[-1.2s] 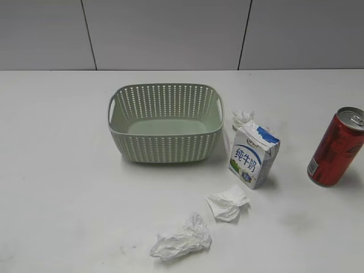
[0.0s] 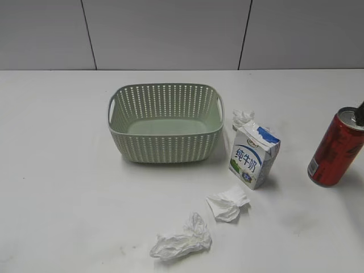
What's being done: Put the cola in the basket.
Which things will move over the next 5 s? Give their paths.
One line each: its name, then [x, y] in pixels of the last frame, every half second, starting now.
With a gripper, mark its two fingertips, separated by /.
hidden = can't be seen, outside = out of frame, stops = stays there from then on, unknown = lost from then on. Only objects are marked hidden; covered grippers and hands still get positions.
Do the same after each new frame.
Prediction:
red cola can: [338, 147] [338, 147] [338, 147] [340, 139] [330, 88] [246, 38] [186, 74] [147, 107] [145, 107] [142, 107] [142, 107]
robot's right gripper: outside [328, 118]/outside [330, 141]/[363, 142] [334, 141]/outside [331, 74]/outside [239, 25]/[270, 20] [138, 70]/[165, 63] [136, 105]/[160, 97] [133, 106]/[159, 97] [129, 99]/[158, 90] [156, 52]/[187, 49]

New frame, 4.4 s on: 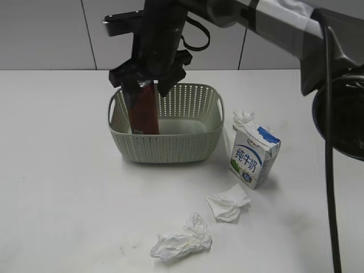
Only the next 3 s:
robot's right gripper: [131, 104]/[159, 95] [139, 60]/[170, 54] [224, 23]/[253, 26] [332, 17]/outside outside outside outside

